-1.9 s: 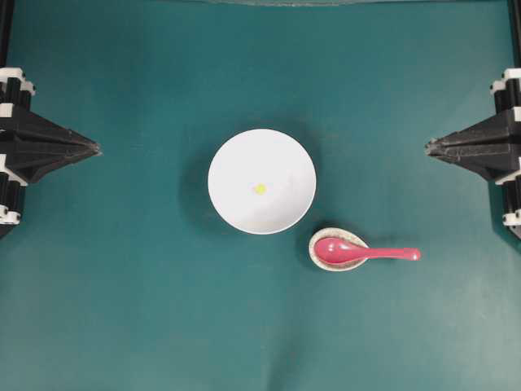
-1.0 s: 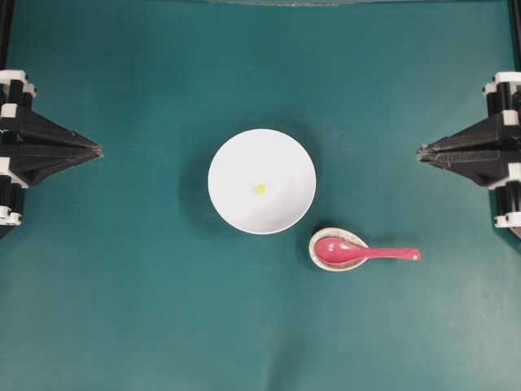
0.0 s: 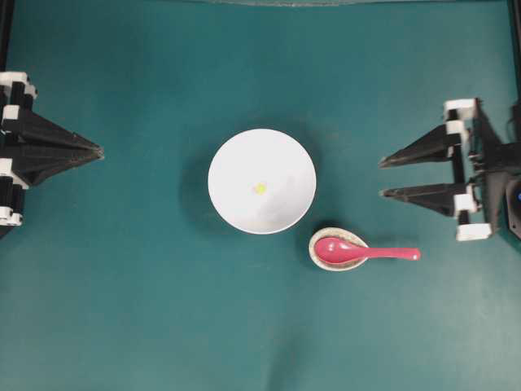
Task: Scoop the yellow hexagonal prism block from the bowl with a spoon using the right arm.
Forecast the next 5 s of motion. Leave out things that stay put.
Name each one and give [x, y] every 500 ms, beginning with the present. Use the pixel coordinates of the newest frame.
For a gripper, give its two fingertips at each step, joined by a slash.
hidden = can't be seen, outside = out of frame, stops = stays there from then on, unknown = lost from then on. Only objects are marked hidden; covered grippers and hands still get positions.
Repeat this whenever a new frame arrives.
robot's right gripper: [391, 205]/[386, 153] [375, 236]/[368, 188] [391, 247]/[385, 202] [384, 258]/[383, 215] [380, 270]/[379, 227] [378, 265]/[379, 224] [379, 266]/[379, 228] [380, 266]/[379, 228] stops

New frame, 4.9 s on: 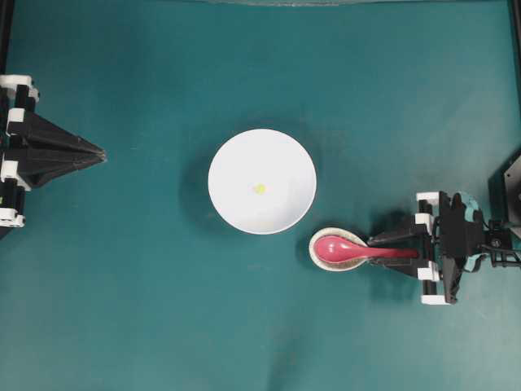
red plastic spoon: [361, 251] [361, 251] [361, 249] [365, 240] [365, 206] [341, 164] [315, 153] [308, 153] [302, 163] [299, 176] [299, 180]
robot's right gripper: [377, 269]/[376, 231] [376, 269]/[376, 231] [376, 265]/[375, 237] [385, 274]/[381, 243] [385, 221]/[382, 186] [368, 160]/[370, 130] [327, 173]/[327, 143] [313, 170]/[315, 143] [310, 175]/[315, 148] [309, 188]/[314, 162] [309, 191]/[315, 165]

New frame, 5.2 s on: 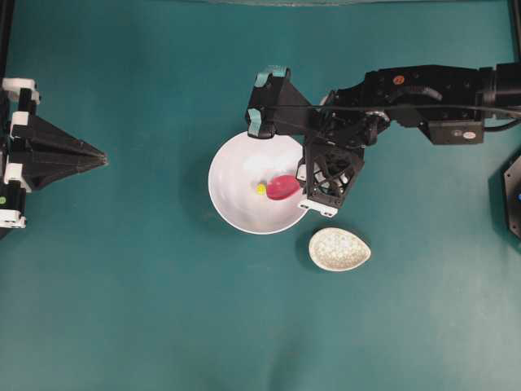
red plastic spoon: [299, 182] [289, 182] [276, 180] [267, 181] [262, 183] [272, 184] [281, 185] [286, 184] [285, 172] [280, 161] [269, 143]
small yellow block: [260, 189] [250, 186] [236, 186] [231, 185] [231, 184] [241, 186] [250, 186] [254, 184] [252, 173] [245, 162] [236, 143]
robot's right gripper: [308, 194]/[314, 168] [300, 195]/[306, 170] [280, 189]/[286, 164] [265, 190]/[271, 165] [263, 190]/[270, 165] [271, 193]/[278, 168] [289, 194]/[296, 169] [291, 192]/[298, 168] [290, 183]/[296, 157] [288, 171]/[294, 143] [281, 155]/[287, 127]

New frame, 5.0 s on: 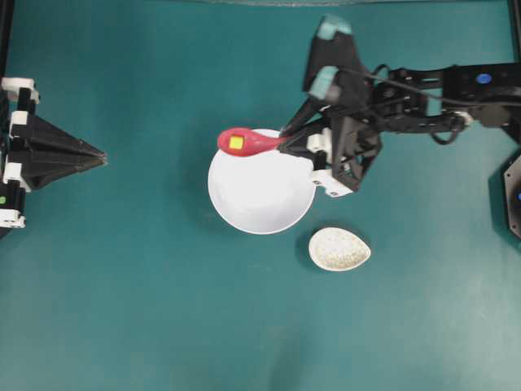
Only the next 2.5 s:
red plastic spoon: [269, 143] [281, 135] stops
small yellow block: [236, 143] [253, 133] stops
robot's left gripper: [107, 150]/[105, 163] [107, 150]/[106, 163] [103, 151]/[102, 164] [97, 149]/[95, 163] [92, 146]/[90, 160] [96, 151]/[95, 164]
robot's right gripper: [281, 155]/[287, 126] [298, 149]/[304, 119] [299, 149]/[305, 119] [304, 154]/[309, 124] [323, 168]/[327, 140] [301, 151]/[306, 119]

